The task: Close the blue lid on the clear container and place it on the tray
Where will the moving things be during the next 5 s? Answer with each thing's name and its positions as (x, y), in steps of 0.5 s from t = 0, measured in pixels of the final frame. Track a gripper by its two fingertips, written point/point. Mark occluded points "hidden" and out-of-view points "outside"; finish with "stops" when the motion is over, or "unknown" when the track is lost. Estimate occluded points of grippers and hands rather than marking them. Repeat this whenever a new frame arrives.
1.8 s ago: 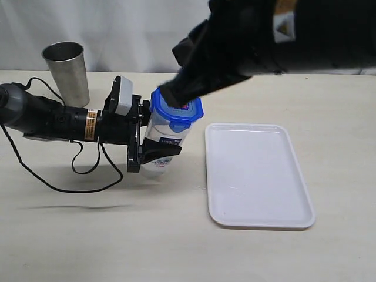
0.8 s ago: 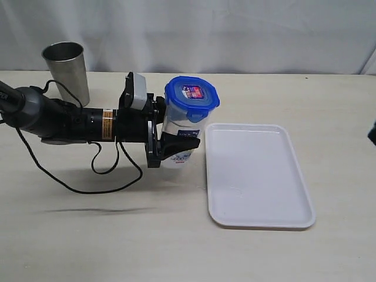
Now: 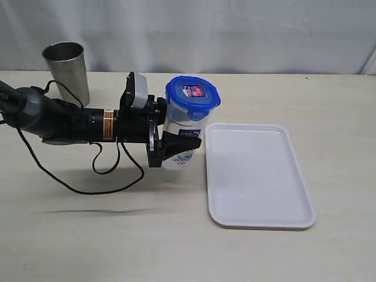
clear container with blue lid: (189, 122) (220, 116) (244, 133) (226, 124) (221, 120) (231, 124) (247, 131) (263, 134) (277, 125) (289, 119) (286, 128)
robot's left gripper: (196, 116)/(202, 142) (225, 100)/(233, 132) (245, 115)/(235, 149) (233, 110)/(212, 138) (234, 110)/(211, 137) (242, 115)/(223, 145) (252, 121)/(238, 154) (258, 123)/(261, 160) (298, 111)/(313, 145) (286, 110)/(307, 135) (281, 122)/(301, 148)

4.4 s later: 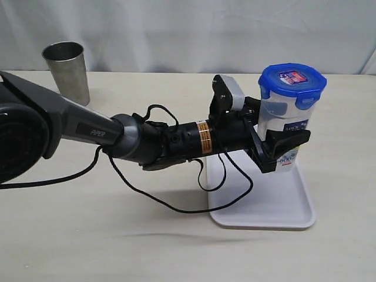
clear container with blue lid: (289, 117) (287, 127) (284, 140) (282, 149) (282, 151) (280, 153) (277, 154) stops
robot's left gripper: (289, 108)/(310, 134) (280, 119)/(301, 144) (281, 140)/(298, 168) (281, 139)/(298, 167) (281, 142)/(297, 171) (279, 134)/(302, 177) (272, 140)/(287, 186) (248, 153)/(255, 195) (220, 134)/(231, 169) (212, 113)/(227, 146) (212, 120)/(212, 120)

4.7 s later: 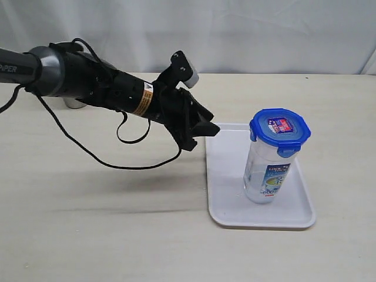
robot's left gripper: (214, 120)/(220, 134) (202, 107)/(202, 107) (164, 85)/(164, 85) (81, 63)/(81, 63) (29, 101)/(29, 101) (51, 138)/(51, 138) (43, 120)/(43, 120) outside outside outside outside

